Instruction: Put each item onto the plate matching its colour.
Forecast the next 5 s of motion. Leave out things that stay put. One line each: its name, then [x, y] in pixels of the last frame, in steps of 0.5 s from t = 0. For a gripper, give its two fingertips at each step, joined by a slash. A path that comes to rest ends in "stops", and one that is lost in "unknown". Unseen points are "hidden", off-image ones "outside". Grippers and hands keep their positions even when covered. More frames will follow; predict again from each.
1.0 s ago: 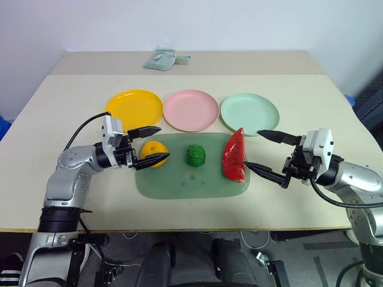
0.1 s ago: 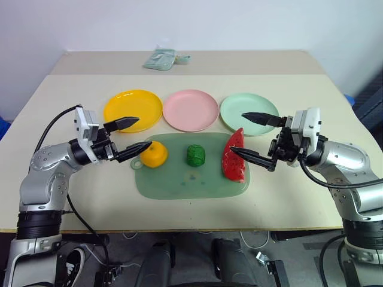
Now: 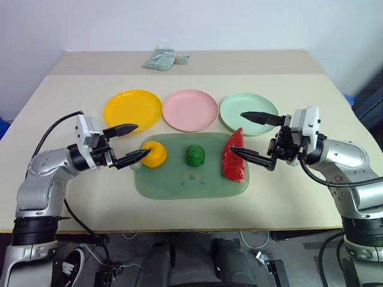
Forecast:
orange fruit: [154, 154] [154, 154] [154, 156] [138, 127] [121, 99] [124, 108] stops
green toy vegetable: [195, 155] [195, 155] [195, 155] [195, 155] [195, 155] [194, 156] [192, 156] [193, 139] [193, 117] [241, 90] [239, 112]
left gripper: [138, 126]/[151, 149] [147, 135]/[159, 158] [156, 142]/[165, 166] [134, 119]/[150, 131] [112, 96]/[134, 96] [127, 110]/[145, 119] [145, 120]/[156, 142] [146, 125]/[156, 150] [146, 125]/[158, 149] [144, 115]/[158, 139] [146, 111]/[161, 134]
right gripper: [240, 114]/[229, 147] [228, 124]/[226, 159] [228, 127]/[225, 162] [230, 112]/[221, 141] [232, 96]/[217, 120] [216, 105]/[203, 131] [195, 115]/[185, 143] [188, 114]/[181, 136] [188, 104]/[181, 120] [236, 83]/[228, 90] [256, 84]/[238, 96]

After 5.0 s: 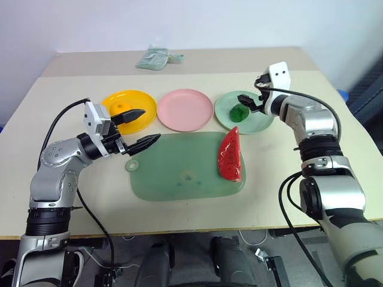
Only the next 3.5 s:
red watermelon slice: [231, 157] [231, 157] [232, 157] [232, 158] [221, 130] [192, 102] [181, 102] [180, 103]
left gripper: [146, 111]/[161, 134] [147, 110]/[162, 133] [150, 112]/[165, 134] [153, 112]/[166, 135] [151, 109]/[166, 132] [133, 98]/[154, 117] [129, 97]/[151, 116] [138, 112]/[154, 132]
right gripper: [256, 84]/[238, 96] [232, 105]/[227, 108] [228, 131]/[222, 136] [226, 148]/[221, 153] [217, 120]/[212, 124] [189, 93]/[186, 99] [202, 65]/[182, 71] [237, 128]/[227, 156]

